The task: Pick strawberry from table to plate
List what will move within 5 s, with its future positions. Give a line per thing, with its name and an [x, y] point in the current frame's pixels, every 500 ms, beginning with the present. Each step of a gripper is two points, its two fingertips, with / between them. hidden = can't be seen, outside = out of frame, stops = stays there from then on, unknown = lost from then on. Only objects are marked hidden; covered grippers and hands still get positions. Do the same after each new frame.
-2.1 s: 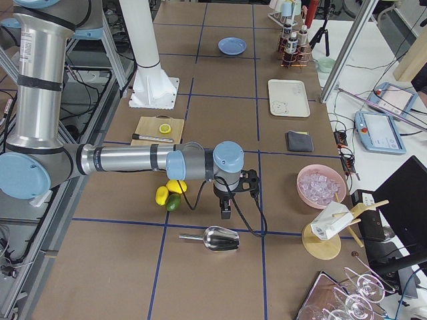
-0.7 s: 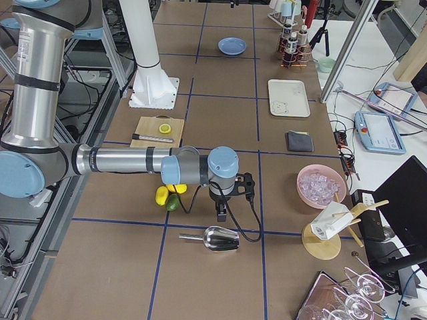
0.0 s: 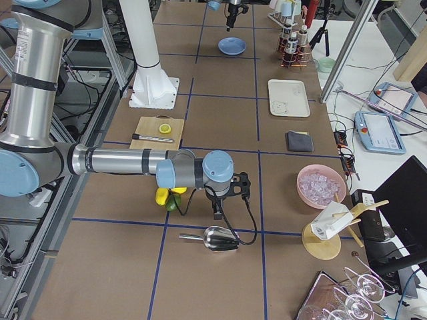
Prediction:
blue plate: [232, 46] [231, 47] [231, 48] [229, 55] [227, 75] [226, 82] [225, 88] [224, 94] stops
robot's left gripper: [230, 36]/[227, 39] [231, 42]/[228, 46] [232, 44]/[231, 45] [235, 47]/[235, 47] [226, 69]/[226, 69] [221, 88]/[221, 88] [221, 89]/[221, 90] [222, 86]/[222, 86] [222, 85]/[222, 86] [221, 81]/[221, 83] [221, 80]/[221, 83]
robot's right gripper: [216, 190]/[217, 213] [216, 189]/[218, 212] [216, 189]/[218, 211] [216, 186]/[218, 209] [216, 185]/[218, 208] [216, 183]/[218, 206] [216, 182]/[218, 205] [216, 182]/[218, 204] [216, 177]/[218, 199] [218, 167]/[220, 187] [220, 163]/[219, 180]

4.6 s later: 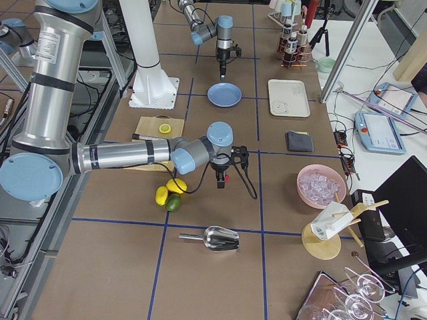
red strawberry: [226, 178] [226, 178] [226, 178] [226, 178] [226, 178] [227, 177] [228, 174] [229, 170] [229, 153] [228, 111] [226, 102]
robot's left gripper: [221, 80]/[221, 83] [221, 80]/[221, 83] [221, 80]/[221, 83] [221, 80]/[221, 83] [221, 80]/[221, 83] [221, 80]/[221, 83] [221, 80]/[221, 83] [221, 80]/[221, 83] [221, 79]/[221, 82] [222, 72]/[222, 75] [222, 62]/[222, 65]
robot's right gripper: [219, 167]/[220, 186] [219, 163]/[219, 179] [221, 167]/[220, 183] [222, 172]/[221, 184] [224, 174]/[223, 184] [224, 174]/[224, 184] [225, 174]/[225, 184] [226, 176]/[225, 182] [231, 153]/[231, 158] [231, 109]/[229, 114] [225, 87]/[223, 92]

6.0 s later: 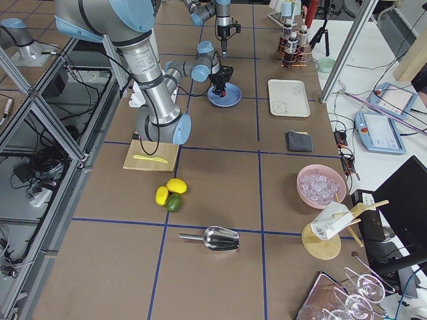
robot's left gripper: [224, 57]/[223, 60] [224, 56]/[224, 60] [224, 56]/[224, 60] [224, 56]/[224, 60] [224, 55]/[224, 59] [232, 37]/[230, 42] [239, 14]/[234, 20] outside/[235, 4] stops
robot's right gripper: [224, 94]/[222, 97] [225, 94]/[223, 97] [225, 94]/[223, 98] [225, 93]/[223, 99] [226, 84]/[222, 95] [225, 95]/[223, 107] [227, 133]/[230, 149] [226, 170]/[232, 191] [221, 181]/[228, 203] [222, 182]/[228, 203] [225, 183]/[231, 204]

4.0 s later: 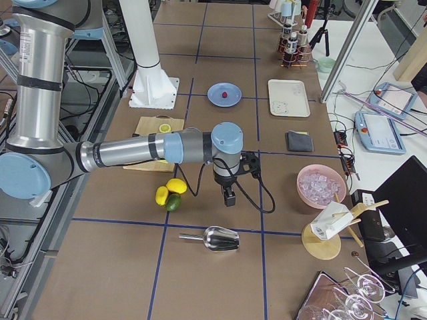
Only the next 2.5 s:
robot's right gripper: [221, 181]/[228, 203] [222, 182]/[228, 204] [225, 183]/[231, 204] [226, 184]/[232, 206] [226, 188]/[232, 209] [225, 190]/[230, 212]

